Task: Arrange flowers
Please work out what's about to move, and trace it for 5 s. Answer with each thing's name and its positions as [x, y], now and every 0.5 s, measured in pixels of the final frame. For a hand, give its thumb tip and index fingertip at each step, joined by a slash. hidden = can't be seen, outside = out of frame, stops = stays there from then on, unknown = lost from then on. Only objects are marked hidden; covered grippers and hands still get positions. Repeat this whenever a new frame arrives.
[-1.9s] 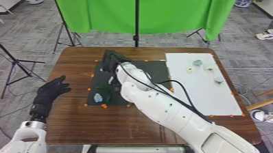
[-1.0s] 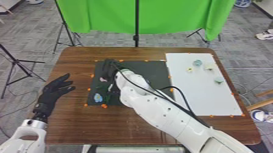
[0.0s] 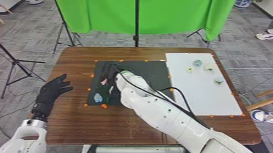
pale blue flower: [219, 80] [219, 80] [219, 80] [219, 80] hidden [210, 53] [151, 33] [113, 63] [112, 81] [113, 81] [114, 82]
left hand: [73, 88]/[70, 82] [67, 91]/[66, 86] [65, 93]/[63, 89] [65, 95]/[63, 90] [66, 96]/[64, 91] [65, 96]/[64, 92] [67, 96]/[65, 92] [69, 95]/[68, 90] stops
right hand: [108, 82]/[101, 78] [109, 55]/[110, 49] [145, 55]/[150, 48] [204, 72]/[211, 67] [216, 82]/[220, 78] [209, 61]/[213, 57] [148, 36]/[151, 31] [111, 66]/[112, 61] [111, 84]/[109, 78] [113, 84]/[110, 78] [114, 84]/[112, 79]

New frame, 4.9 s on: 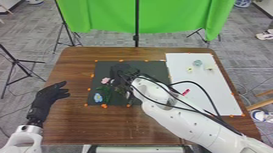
pale blue flower: [114, 82] [117, 83] [119, 84] [119, 85] stops
small white flower with yellow centre: [190, 69] [190, 69] [190, 69] [190, 69] [190, 69] [190, 69] [190, 69] [176, 65] [162, 61] [140, 67] [132, 76]
right hand: [113, 84]/[111, 79] [117, 85]/[114, 80] [120, 84]/[116, 79] [121, 78]/[118, 71] [123, 71]/[121, 63] [175, 49]/[185, 40] [183, 65]/[189, 62] [172, 64]/[177, 60] [162, 62]/[164, 57] [141, 69]/[142, 64] [132, 78]/[134, 73]

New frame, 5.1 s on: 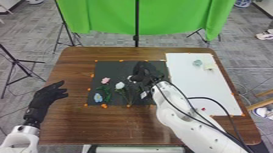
small white flower with yellow centre: [131, 78] [136, 88] stops
large cream flower: [209, 67] [209, 67] [209, 67] [209, 67] hidden hidden [148, 57] [147, 65] [145, 74] [145, 82] [146, 83]
right hand: [131, 79]/[134, 75] [127, 85]/[130, 79] [154, 51]/[160, 42] [199, 58]/[209, 52] [204, 73]/[207, 68] [179, 67]/[180, 62] [153, 61]/[153, 56] [147, 67]/[146, 62] [146, 76]/[143, 72] [147, 83]/[143, 77] [149, 76]/[149, 70]

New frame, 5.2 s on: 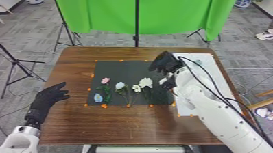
teal flower: [197, 63] [197, 63] hidden hidden [176, 62] [159, 78] [158, 84] [158, 87] [156, 89] stops
right hand: [150, 69]/[153, 65] [191, 51]/[200, 43] [192, 67]/[197, 62] [192, 68]/[195, 62] [175, 63]/[177, 58] [158, 80]/[159, 74] [157, 86]/[158, 80] [156, 89]/[158, 83] [153, 92]/[156, 85] [154, 91]/[157, 84] [175, 76]/[177, 66]

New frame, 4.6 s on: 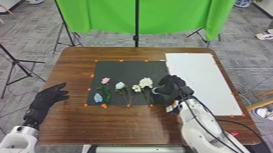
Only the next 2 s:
left hand: [69, 97]/[68, 92] [70, 91]/[69, 86] [71, 86]/[70, 81] [71, 82]/[71, 78] [71, 79]/[71, 76]
right hand: [154, 91]/[159, 84] [180, 73]/[182, 61] [197, 69]/[200, 57] [200, 78]/[205, 69] [201, 79]/[206, 71]

